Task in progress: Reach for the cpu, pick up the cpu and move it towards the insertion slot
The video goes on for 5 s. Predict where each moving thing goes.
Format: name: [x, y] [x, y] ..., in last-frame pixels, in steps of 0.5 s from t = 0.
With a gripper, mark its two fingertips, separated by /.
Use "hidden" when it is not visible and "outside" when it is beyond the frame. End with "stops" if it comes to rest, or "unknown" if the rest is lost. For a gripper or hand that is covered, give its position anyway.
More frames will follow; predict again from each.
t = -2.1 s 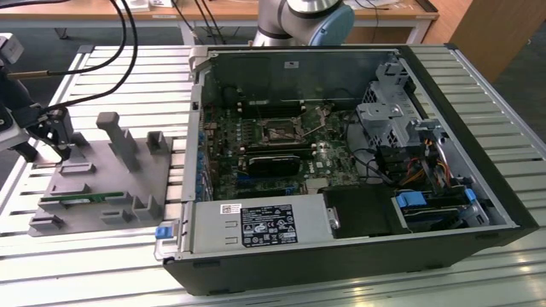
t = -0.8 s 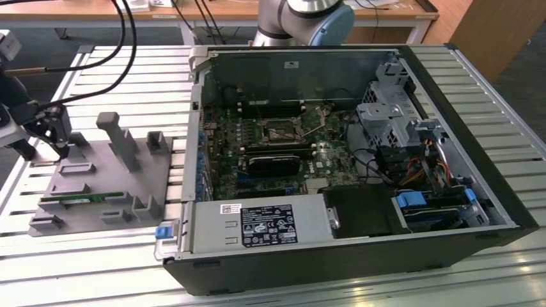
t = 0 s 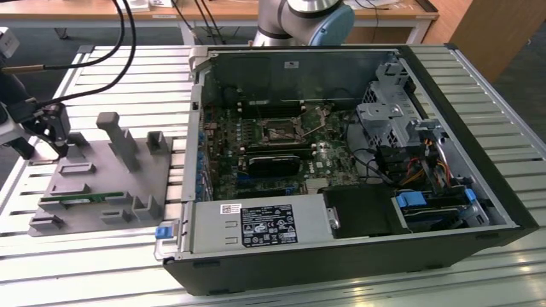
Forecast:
silver square cpu: [44, 150] [41, 148] [39, 146] [37, 144] [35, 143] [33, 141] [31, 138] [26, 134] [21, 129] [15, 122] [10, 114]
gripper: [65, 150]/[36, 152] [64, 149]/[35, 151] [62, 146]/[32, 148] [59, 143]/[29, 145] [58, 141]/[27, 143] [56, 139]/[25, 141] [53, 136]/[22, 138] [50, 132]/[18, 134] [46, 127]/[13, 129] [40, 121]/[7, 123] [34, 113]/outside

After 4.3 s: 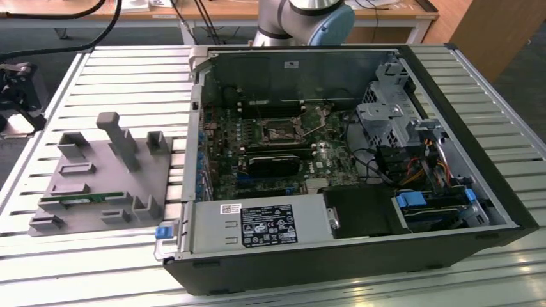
silver square cpu: [17, 125] [12, 118] [8, 110] [3, 102] [0, 97] hidden [0, 84] [4, 84] [12, 84] [22, 84] [31, 83]
gripper: [42, 124]/[9, 125] [37, 117]/[2, 118] [29, 108]/outside [20, 97]/outside [9, 83]/outside [9, 81]/outside [18, 80]/outside [27, 80]/outside [38, 80]/[0, 81] [49, 79]/[11, 81] [58, 79]/[20, 81]

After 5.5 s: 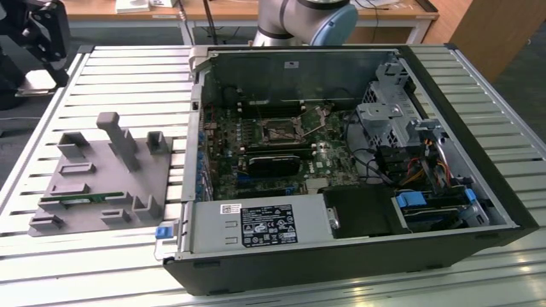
silver square cpu: [38, 83] [43, 83] [48, 83] [52, 82] [56, 82] [61, 82] [66, 82] [71, 81] [77, 81] [85, 81] [92, 81]
gripper: [64, 79]/[27, 81] [70, 79]/[32, 80] [74, 79]/[37, 80] [78, 79]/[42, 80] [82, 79]/[45, 80] [86, 79]/[49, 80] [90, 78]/[53, 80] [94, 78]/[58, 80] [100, 78]/[64, 80] [105, 78]/[69, 80] [113, 78]/[77, 79]

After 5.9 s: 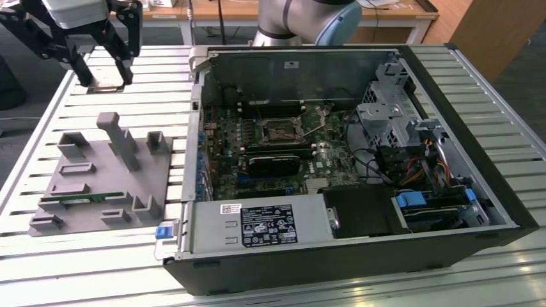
silver square cpu: [106, 80] [119, 80] [132, 79] [145, 78] [158, 78] [170, 76] [181, 74] [192, 72] [204, 69] [215, 68] [227, 66]
gripper: [130, 77]/[94, 79] [143, 77]/[108, 78] [154, 76]/[120, 78] [167, 76]/[133, 77] [180, 75]/[146, 76] [191, 74]/[158, 75] [202, 72]/[169, 73] [212, 69]/[180, 71] [223, 67]/[191, 68] [234, 65]/[203, 66] [245, 64]/[215, 65]

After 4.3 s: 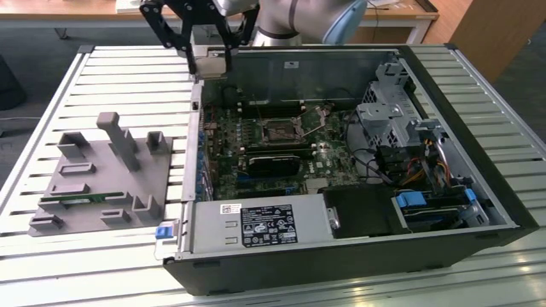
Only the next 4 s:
silver square cpu: [211, 68] [223, 67] [235, 66] [250, 65] [263, 64] [271, 62] [280, 60] [290, 59] [299, 58]
gripper: [229, 66]/[198, 67] [240, 64]/[210, 66] [252, 63]/[223, 65] [266, 63]/[236, 64] [278, 62]/[250, 64] [287, 60]/[259, 61] [296, 59]/[268, 60] [305, 57]/[277, 59] [313, 56]/[286, 58]

